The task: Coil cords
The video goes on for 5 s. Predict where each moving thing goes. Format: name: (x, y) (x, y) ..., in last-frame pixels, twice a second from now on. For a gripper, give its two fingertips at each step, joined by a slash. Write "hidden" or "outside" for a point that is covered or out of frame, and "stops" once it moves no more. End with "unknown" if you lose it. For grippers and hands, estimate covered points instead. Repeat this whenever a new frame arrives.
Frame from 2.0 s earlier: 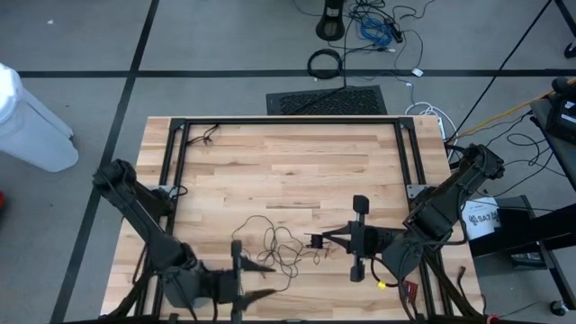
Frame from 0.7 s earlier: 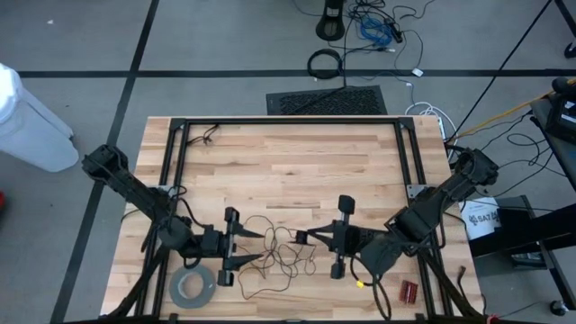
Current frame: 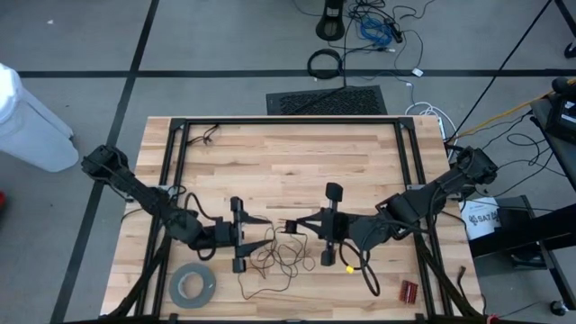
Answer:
robot's left gripper: (272, 223)/(273, 241) (276, 222)/(276, 240) (279, 223)/(278, 241) (280, 220)/(279, 238) (280, 216)/(280, 233) (275, 211)/(275, 229) (273, 224)/(271, 242) (276, 221)/(276, 239) (277, 218)/(276, 237) (280, 219)/(280, 234) (279, 224)/(279, 226)

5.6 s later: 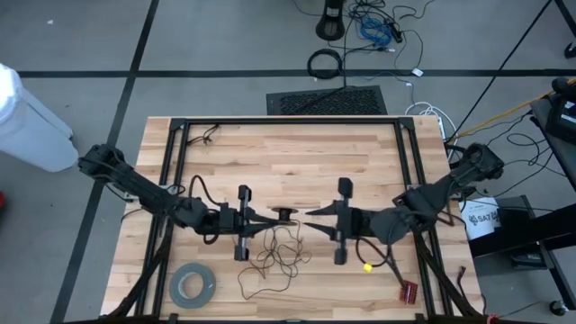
small black spool: (284, 216) (279, 219) (274, 223) (270, 225) (269, 224) (268, 225) (271, 224) (280, 221) stops
robot's left gripper: (277, 223)/(277, 223) (263, 227)/(263, 227) (264, 229)/(264, 229) (264, 229)/(264, 229) (264, 229)/(264, 229) (264, 230)/(263, 231) (259, 230)/(257, 242) (266, 260)/(265, 271) (282, 241)/(285, 251) (295, 230)/(300, 240) (296, 231)/(300, 241)
robot's right gripper: (304, 221)/(305, 214) (305, 226)/(307, 217) (285, 226)/(286, 217) (282, 225)/(283, 215) (276, 221)/(276, 218) (275, 221)/(275, 221) (277, 221)/(277, 221) (287, 217)/(287, 217) stops

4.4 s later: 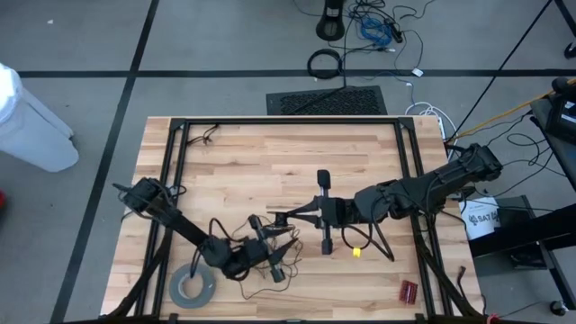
small black spool: (281, 220) (281, 220) (281, 220) (286, 224) (289, 226) (283, 216) (276, 206) (269, 197) (267, 198) (267, 200) (272, 200)
robot's left gripper: (293, 229)/(298, 239) (296, 231)/(300, 241) (298, 238)/(301, 247) (285, 238)/(285, 238) (266, 236)/(266, 236) (253, 229)/(253, 229) (252, 220)/(252, 220) (258, 207)/(258, 207) (282, 214)/(282, 215) (285, 213)/(285, 213) (285, 217)/(288, 221)
robot's right gripper: (288, 214)/(288, 214) (288, 214)/(288, 214) (288, 214)/(288, 214) (291, 218)/(291, 218) (299, 224)/(299, 224) (301, 221)/(301, 221) (287, 205)/(287, 205) (275, 193)/(275, 193) (276, 192)/(276, 192) (276, 194)/(276, 194) (280, 196)/(280, 196)

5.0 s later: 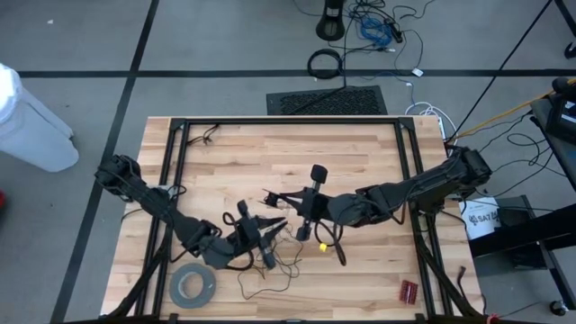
small black spool: (272, 200) (289, 208) (307, 221) (314, 228) (314, 229) (312, 228) (313, 227) (314, 227) (311, 224) (296, 212) (284, 203)
robot's left gripper: (285, 217)/(288, 221) (278, 234)/(281, 241) (298, 249)/(299, 257) (301, 251)/(303, 258) (310, 252)/(312, 260) (314, 248)/(316, 255) (309, 254)/(309, 255) (278, 238)/(278, 238) (252, 224)/(252, 224) (255, 235)/(255, 235) (274, 222)/(274, 222)
robot's right gripper: (280, 196)/(280, 196) (295, 202)/(295, 202) (313, 215)/(313, 215) (321, 222)/(321, 222) (321, 221)/(321, 221) (319, 221)/(319, 221) (319, 219)/(319, 219) (320, 221)/(320, 221) (320, 217)/(320, 217) (305, 206)/(305, 206) (290, 195)/(290, 195)

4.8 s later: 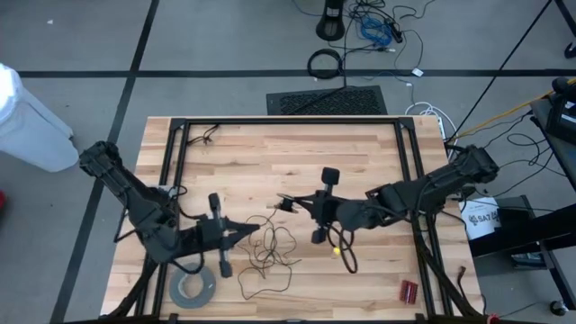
small black spool: (286, 204) (281, 200) (284, 208) (295, 215) (301, 215) (304, 219) (309, 228) (312, 235) stops
thin black cord: (266, 251) (272, 252) (273, 253) (273, 254) (276, 255) stops
robot's left gripper: (261, 225)/(261, 225) (292, 226)/(292, 226) (298, 226)/(298, 226) (294, 231)/(295, 235) (295, 239)/(296, 250) (301, 244)/(301, 255) (302, 245)/(302, 256) (307, 258)/(308, 269) (311, 255)/(312, 265) (308, 263)/(309, 274) (309, 253)/(311, 264)
robot's right gripper: (295, 198)/(295, 198) (290, 195)/(290, 195) (293, 203)/(293, 203) (302, 210)/(302, 210) (309, 212)/(309, 212) (310, 212)/(310, 212) (317, 225)/(317, 225) stops

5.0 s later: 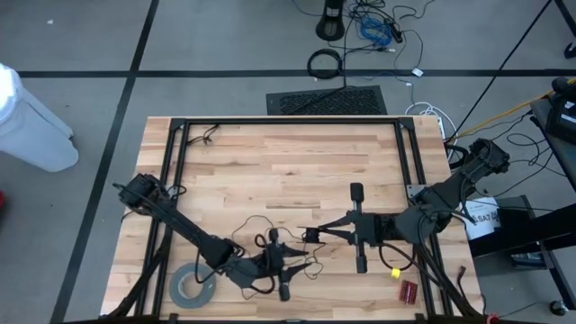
small black spool: (311, 235) (311, 235) (311, 234) (311, 233) (309, 230) (299, 233) (290, 226) (280, 215) (277, 207) (279, 208) (289, 217)
thin black cord: (277, 257) (277, 257) (277, 256) (273, 255) (268, 253) (266, 251) (266, 252) (267, 252) (269, 253) stops
robot's left gripper: (309, 253)/(311, 264) (309, 251)/(312, 261) (311, 253)/(312, 258) (288, 248)/(288, 248) (256, 233)/(256, 233) (246, 220)/(246, 220) (245, 235)/(245, 235) (256, 233)/(256, 233) (283, 236)/(283, 236) (293, 243)/(293, 243) (292, 245)/(294, 254)
robot's right gripper: (318, 228)/(318, 228) (318, 227)/(318, 227) (318, 227)/(318, 227) (318, 228)/(318, 228) (315, 223)/(315, 223) (308, 227)/(308, 227) (296, 220)/(296, 220) (290, 208)/(290, 208) (285, 200)/(285, 200) (289, 204)/(289, 204) (293, 211)/(293, 211)

